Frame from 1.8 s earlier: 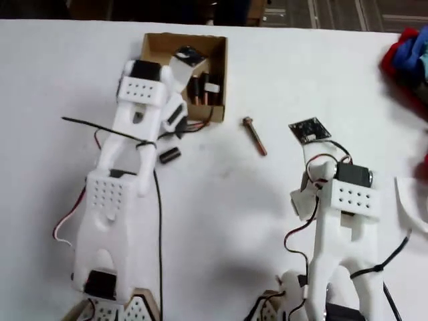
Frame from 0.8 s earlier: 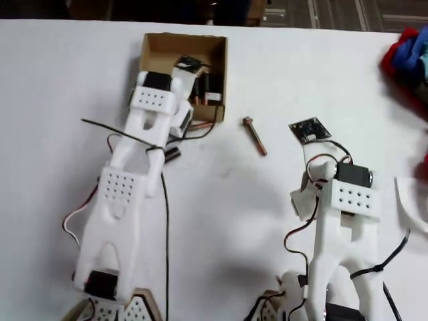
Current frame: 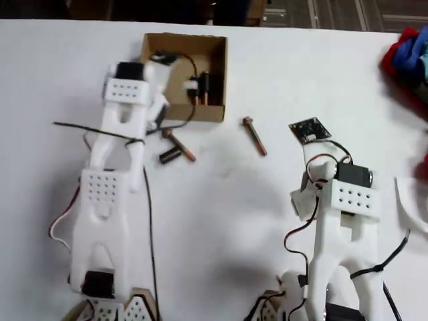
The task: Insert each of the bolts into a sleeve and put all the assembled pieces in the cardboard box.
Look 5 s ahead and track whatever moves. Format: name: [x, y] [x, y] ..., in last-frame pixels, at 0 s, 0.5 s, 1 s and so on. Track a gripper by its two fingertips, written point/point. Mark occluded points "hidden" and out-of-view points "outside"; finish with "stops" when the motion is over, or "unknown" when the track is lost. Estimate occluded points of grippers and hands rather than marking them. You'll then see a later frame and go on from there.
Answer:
copper bolt: [179, 144] [179, 144] [179, 146] [179, 146] [179, 146] [174, 144] [171, 128] [182, 106] [156, 33] [145, 79] [170, 93]
black sleeve: [170, 155] [170, 155] [170, 156] [170, 156] [170, 156] [163, 158] [153, 162] hidden [153, 162] [153, 162] hidden
black sleeve: hidden hidden hidden hidden hidden hidden hidden hidden [274, 171] [273, 163] [252, 150]
left gripper: [144, 125]/[158, 128] [144, 138]/[163, 142] [156, 142]/[176, 145] [164, 144]/[183, 145] [167, 143]/[182, 143] [166, 140]/[176, 138] [166, 118]/[176, 119] [172, 72]/[185, 73] [154, 31]/[171, 31] [128, 68]/[147, 67] [153, 83]/[171, 83]
right gripper: [309, 193]/[322, 193] [309, 193]/[322, 193] [309, 193]/[322, 193] [308, 194]/[321, 194] [308, 195]/[320, 195] [306, 197]/[319, 197] [303, 196]/[316, 196] [288, 184]/[301, 182] [266, 174]/[280, 170] [266, 164]/[280, 159] [243, 149]/[259, 144]

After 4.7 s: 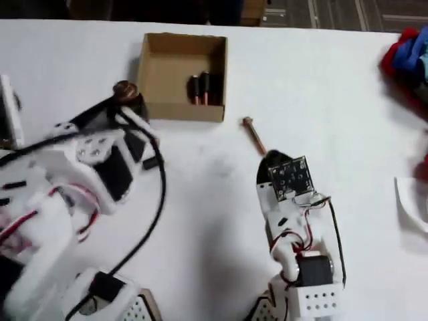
copper bolt: [137, 109] [193, 82] [210, 88] [227, 101] [228, 106] [234, 116] [240, 125] [245, 132] hidden [241, 104] [203, 53]
black sleeve: [273, 159] [238, 144] [237, 139] [243, 138] [242, 140] hidden hidden hidden hidden [239, 104] [203, 53]
left gripper: [118, 98]/[138, 98] [177, 74]/[193, 74] [194, 78]/[211, 77] [211, 90]/[228, 89] [214, 96]/[230, 96] [222, 107]/[238, 109] [230, 117]/[246, 122] [233, 122]/[258, 133] [209, 104]/[251, 123] [138, 106]/[170, 117] [61, 136]/[89, 140]
right gripper: [265, 159]/[280, 154] [229, 143]/[245, 138] [227, 137]/[244, 132] [233, 136]/[250, 130] [233, 138]/[249, 132] [233, 138]/[250, 132] [233, 138]/[250, 132] [233, 138]/[250, 132] [237, 137]/[254, 132] [231, 103]/[246, 98] [196, 55]/[209, 51]

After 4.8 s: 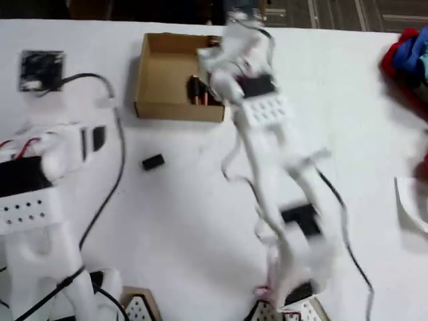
copper bolt: [217, 50] [181, 58] [185, 74] [185, 80] [166, 96] [161, 100] hidden hidden hidden [158, 102] [158, 102]
black sleeve: [153, 162] [153, 162] [153, 162] [153, 162] [153, 162] [153, 162] [153, 162] hidden hidden hidden [174, 170]
black sleeve: [217, 51] [181, 58] hidden hidden [165, 96] hidden hidden hidden hidden [158, 103] [158, 103]
left gripper: [70, 127]/[98, 131] [47, 148]/[76, 154] [47, 148]/[76, 154] [48, 150]/[78, 156] [49, 151]/[79, 158] [49, 151]/[79, 158] [32, 152]/[62, 158] [21, 158]/[49, 161] [11, 165]/[36, 165] [0, 171]/[23, 169] [7, 164]/[34, 163]
right gripper: [211, 52]/[224, 48] [174, 60]/[187, 55] [177, 75]/[191, 70] [179, 79]/[193, 75] [178, 78]/[202, 71] [168, 101]/[191, 91] [146, 142]/[167, 130] [146, 152]/[164, 139] [146, 161]/[162, 148] [145, 170]/[159, 156] [165, 174]/[176, 164]

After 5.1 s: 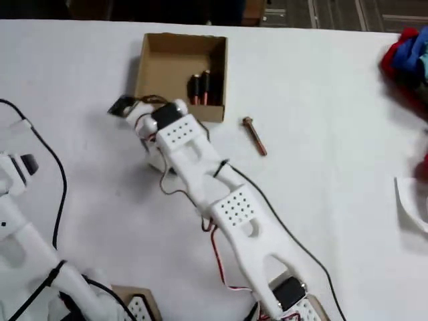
copper bolt: [254, 136] [254, 136] [254, 136] [254, 136] [254, 136] [254, 136] [247, 142] [229, 157] [196, 161] [156, 181] [158, 182]
black sleeve: [174, 170] [199, 155] [209, 152] [232, 159] [281, 176] [330, 192] [361, 202] [362, 203] [346, 194] hidden hidden
left gripper: [8, 162]/[36, 162] [12, 161]/[41, 160] [22, 156]/[51, 158] [57, 150]/[84, 154] [130, 145]/[151, 146] [203, 140]/[218, 139] [241, 140]/[252, 138] [225, 146]/[235, 148] [193, 149]/[203, 152] [153, 171]/[164, 173] [154, 171]/[165, 173]
right gripper: [169, 175]/[179, 165] [194, 158]/[205, 151] [203, 155]/[215, 149] [226, 161]/[238, 156] [276, 175]/[288, 174] [325, 189]/[337, 192] [356, 198]/[368, 203] [358, 199]/[370, 204] [334, 186]/[347, 189] [298, 165]/[310, 165] [293, 159]/[306, 159]

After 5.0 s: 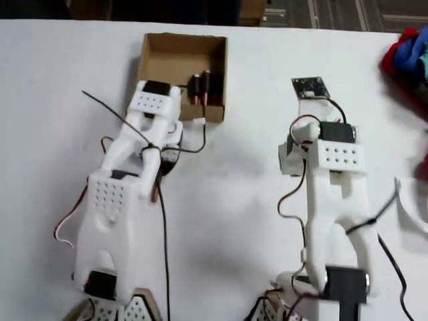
copper bolt: [158, 182] [158, 148] [177, 127] [196, 106] [214, 103] [222, 108] [224, 104] [225, 103] [225, 103] [234, 101] [244, 111]
black sleeve: hidden [281, 165] [262, 153] [243, 142] [240, 135] [243, 133] [239, 136] [237, 137] [244, 132] [250, 131] [250, 131]
left gripper: [154, 171]/[165, 173] [154, 136]/[166, 138] [168, 116]/[182, 117] [182, 96]/[199, 96] [198, 93]/[215, 92] [205, 98]/[223, 96] [209, 95]/[226, 93] [211, 95]/[228, 92] [209, 94]/[227, 92] [219, 91]/[237, 89] [233, 102]/[250, 102]
right gripper: [293, 159]/[306, 159] [276, 167]/[290, 165] [255, 155]/[270, 153] [234, 143]/[250, 140] [230, 134]/[247, 132] [233, 133]/[249, 129] [229, 136]/[246, 130] [227, 138]/[243, 131] [234, 132]/[250, 126] [240, 129]/[256, 123] [241, 129]/[257, 123]

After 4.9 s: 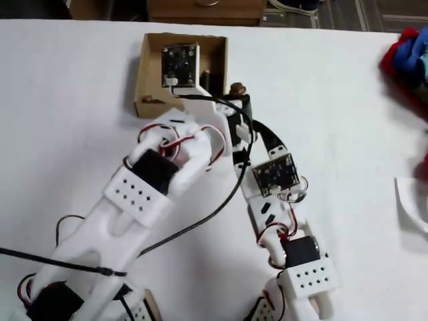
copper bolt: [243, 107] [251, 126] [258, 131] [268, 130] [258, 67] [185, 63] [182, 74] [180, 85] [178, 90] stops
black sleeve: [250, 131] hidden hidden [267, 133] [257, 70] hidden hidden hidden hidden [177, 90] [177, 90]
left gripper: [231, 97]/[248, 96] [242, 120]/[258, 125] [207, 109]/[238, 113] [152, 94]/[197, 94] [87, 129]/[122, 138] [32, 157]/[62, 160] [33, 158]/[62, 161] [33, 158]/[63, 162] [49, 157]/[80, 162] [78, 164]/[110, 171] [108, 179]/[137, 189]
right gripper: [241, 129]/[257, 122] [244, 130]/[260, 123] [249, 129]/[266, 127] [258, 127]/[276, 130] [247, 68]/[264, 68] [177, 65]/[191, 61] [176, 75]/[190, 70] [175, 84]/[189, 80] [196, 79]/[214, 74] [240, 63]/[265, 60] [289, 45]/[318, 47]

